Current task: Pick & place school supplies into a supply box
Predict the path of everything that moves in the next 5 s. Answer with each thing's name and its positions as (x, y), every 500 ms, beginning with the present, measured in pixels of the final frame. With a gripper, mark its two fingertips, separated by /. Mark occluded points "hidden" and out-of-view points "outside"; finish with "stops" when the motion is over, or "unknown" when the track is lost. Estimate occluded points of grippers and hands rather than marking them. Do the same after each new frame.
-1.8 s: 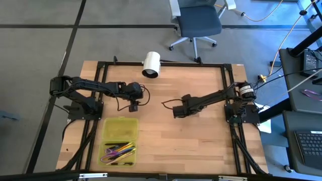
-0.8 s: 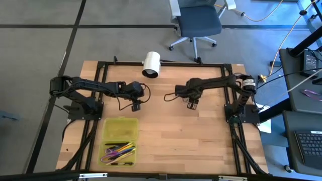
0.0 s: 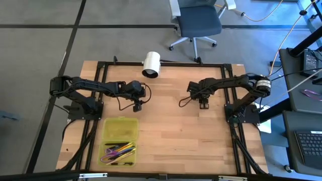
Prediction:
robot's left gripper: (146, 97)/(146, 102) (146, 97)/(147, 102) (146, 97)/(147, 102) (146, 97)/(147, 102) (147, 98)/(147, 102) (156, 101)/(156, 104) (162, 104)/(161, 107) (168, 104)/(167, 107) (174, 108)/(173, 111) (176, 103)/(176, 106) (176, 105)/(176, 109)
robot's right gripper: (202, 100)/(202, 96) (203, 101)/(203, 97) (199, 99)/(199, 99) (185, 103)/(185, 103) (184, 100)/(184, 100) (188, 102)/(188, 101) (186, 99)/(186, 97) (191, 104)/(191, 102) (191, 112)/(190, 110) (191, 112)/(189, 106) (192, 113)/(191, 105)

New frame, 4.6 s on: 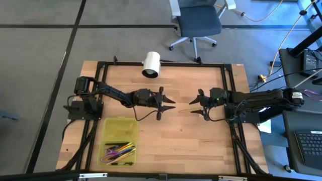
wooden pencil: (190, 110) (190, 110) (190, 110) (190, 110) (190, 110) (190, 110) (190, 110) (190, 110) (190, 110) (187, 112) (185, 114)
robot's left gripper: (176, 103)/(176, 107) (176, 106)/(176, 109) (175, 107)/(175, 111) (184, 108)/(185, 112) (185, 108)/(186, 113) (183, 109)/(184, 113) (181, 110)/(182, 113) (180, 112)/(180, 113) (179, 115)/(179, 115) (175, 116)/(175, 116) (173, 116)/(173, 116)
robot's right gripper: (190, 112)/(189, 105) (192, 112)/(192, 104) (194, 110)/(194, 103) stops

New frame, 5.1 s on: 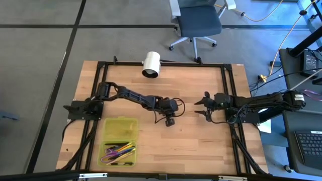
wooden pencil: (185, 114) (183, 115) (181, 116) (180, 116) (180, 116) (180, 116) (179, 116) (179, 116) (177, 117) stops
robot's left gripper: (172, 116)/(172, 116) (170, 119)/(170, 119) (167, 119)/(167, 119) (166, 120)/(166, 120) (166, 120)/(166, 120) (164, 121)/(164, 121) (164, 121)/(164, 121) (164, 121)/(164, 121) (163, 119)/(164, 121) (164, 116)/(165, 119) (165, 115)/(165, 119)
robot's right gripper: (194, 112)/(194, 104) (194, 112)/(194, 104) (194, 111)/(194, 104) (192, 109)/(191, 101) (187, 115)/(185, 107) (184, 119)/(182, 112) (184, 121)/(182, 114) (183, 120)/(182, 115) stops

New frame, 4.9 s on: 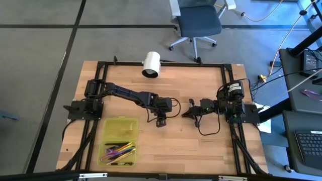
wooden pencil: (175, 118) (175, 118) (175, 118) (169, 107) (164, 96) (146, 94) (143, 90) (140, 92) (140, 94) hidden hidden
robot's left gripper: (165, 115)/(166, 119) (165, 113)/(165, 117) (161, 109)/(162, 113) (156, 104)/(157, 108) (149, 97)/(150, 101) (148, 96)/(148, 103) (144, 89)/(145, 97) (141, 91)/(141, 96) (140, 93)/(140, 94) (143, 91)/(143, 92) (137, 98)/(137, 98)
robot's right gripper: (183, 118)/(183, 117) (183, 118)/(183, 117) (183, 118)/(182, 117) (180, 113)/(180, 112) (172, 99)/(172, 98) (156, 96)/(156, 95) (154, 93)/(154, 92) (152, 94)/(152, 93) (151, 95)/(152, 93) (156, 101)/(156, 94) (170, 106)/(169, 100)

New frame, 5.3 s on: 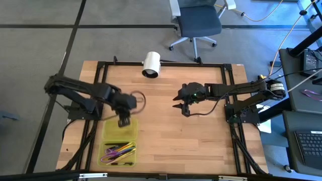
wooden pencil: hidden (124, 146) (123, 153) (122, 155) (122, 154) (122, 154) (122, 154) (121, 154) (120, 156) stops
robot's left gripper: (129, 114)/(129, 115) (128, 144)/(128, 144) (125, 149)/(126, 149) (123, 151)/(123, 151) (124, 148)/(125, 151) (123, 144)/(125, 148) (124, 140)/(125, 143) (125, 140)/(125, 142) (124, 142)/(124, 143) (124, 142)/(124, 145) (123, 143)/(124, 146)
robot's right gripper: (173, 107)/(173, 101) (177, 107)/(179, 102) (180, 116)/(181, 111) (180, 122)/(180, 116) stops

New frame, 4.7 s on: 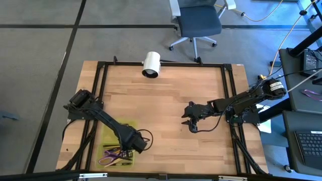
wooden pencil: (119, 156) (119, 156) (119, 156) (119, 156) (118, 158) (119, 157) (131, 147) (150, 132) (151, 132) stops
yellow-green supply box: (117, 144) (117, 144) (116, 144) (116, 144) (116, 145) (117, 145) (128, 135) (147, 121) (149, 121) stops
purple scissors: (113, 158) (113, 158) (113, 158) (113, 158) (112, 159) (114, 159) (125, 148) (144, 133) (146, 133) stops
black pen: (115, 146) (115, 146) (115, 146) (115, 146) (114, 147) (115, 147) (125, 138) (144, 123) (146, 123) stops
yellow and black pen: (119, 164) (119, 164) (119, 164) (119, 164) (119, 166) (121, 165) (134, 154) (152, 139) (153, 140) stops
light wooden pencil: (118, 159) (118, 159) (118, 159) (118, 159) (118, 161) (119, 160) (132, 149) (151, 134) (152, 135) stops
robot's left gripper: (124, 143)/(124, 146) (123, 141)/(124, 147) (120, 140)/(121, 147) (119, 140)/(120, 144) (119, 142)/(120, 145) (118, 144)/(118, 146) (128, 134)/(128, 135) (150, 119)/(151, 120) (154, 120)/(154, 120) (154, 121)/(154, 122) (154, 121)/(154, 123)

